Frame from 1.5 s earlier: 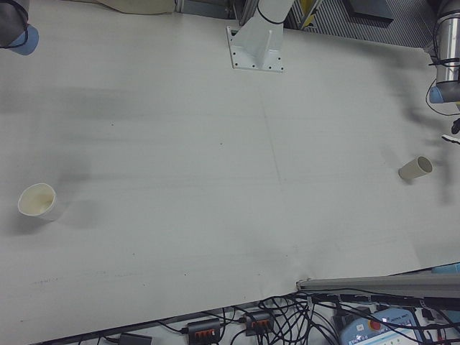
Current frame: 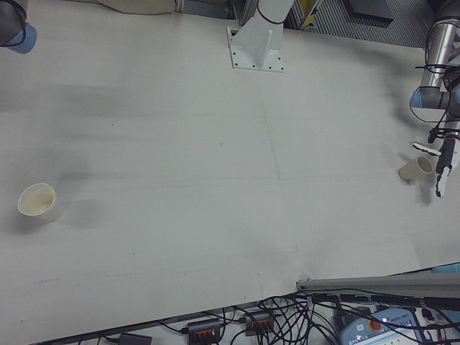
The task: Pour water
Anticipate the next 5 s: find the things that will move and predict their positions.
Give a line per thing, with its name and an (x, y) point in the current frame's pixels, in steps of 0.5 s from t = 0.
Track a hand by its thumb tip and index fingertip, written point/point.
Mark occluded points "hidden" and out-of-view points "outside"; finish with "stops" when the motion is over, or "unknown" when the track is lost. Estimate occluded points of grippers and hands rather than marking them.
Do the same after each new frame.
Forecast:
beige cup: (415, 168) (414, 169) (413, 169) (413, 170) (416, 168) (419, 166) (427, 162) (434, 158) (437, 156) stops
left robot hand: outside outside outside outside outside outside outside (54, 169)/(0, 243) (60, 171)/(6, 244) (69, 174)/(17, 245) (78, 182)/(52, 237)
right robot hand: (413, 144)/(438, 196) (407, 148)/(430, 198) (403, 151)/(420, 190) (401, 154)/(409, 177) (404, 156)/(412, 175) (407, 157)/(415, 173) (415, 153)/(424, 169) (422, 148)/(433, 165) (425, 146)/(437, 164) stops

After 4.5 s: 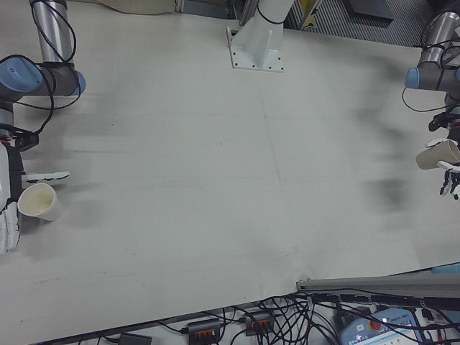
white paper cup: (40, 202) (47, 203) (48, 198) (65, 190) (94, 173) (134, 143) (173, 112) (199, 110) (222, 115) (231, 126) (238, 137)
beige cup: (438, 155) (438, 155) (438, 155) (426, 157) (396, 155) (335, 140) (274, 125) (253, 126) (243, 131) (247, 136) (252, 141)
left robot hand: (69, 174)/(16, 245) (78, 182)/(51, 237) (72, 193)/(57, 220) (79, 181)/(74, 207) (101, 158)/(103, 191) (138, 132)/(142, 165) (175, 106)/(180, 140) (201, 105)/(208, 139) (223, 111)/(234, 146) (232, 122)/(243, 158) (241, 133)/(251, 170)
right robot hand: (426, 146)/(438, 163) (426, 146)/(438, 163) (426, 146)/(438, 163) (414, 147)/(425, 165) (383, 143)/(391, 162) (323, 128)/(325, 146) (263, 113)/(258, 130) (245, 113)/(238, 133) (238, 118)/(230, 142) (242, 123)/(234, 146) (246, 128)/(238, 151)

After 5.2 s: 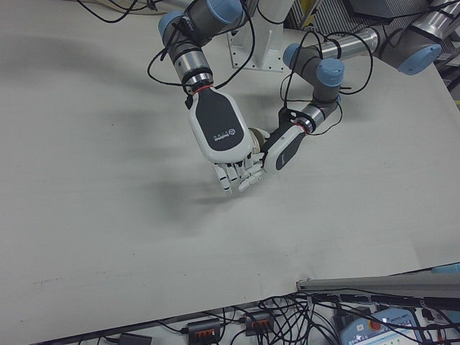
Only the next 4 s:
white paper cup: (241, 142) (171, 98) (101, 55) hidden hidden hidden hidden hidden (14, 234)
beige cup: (254, 143) (287, 153) (320, 164) (368, 167) (396, 168) (406, 168) (412, 168) stops
left robot hand: (244, 137)/(254, 175) (175, 94)/(185, 132) (106, 51)/(116, 89) outside outside outside outside outside (11, 166)/(0, 226)
right robot hand: (248, 129)/(240, 152) (277, 140)/(274, 162) (307, 150)/(309, 171) (354, 154)/(360, 175) (382, 156)/(390, 176) (393, 157)/(401, 175) (401, 158)/(409, 174) (399, 156)/(407, 175) (398, 155)/(405, 176)

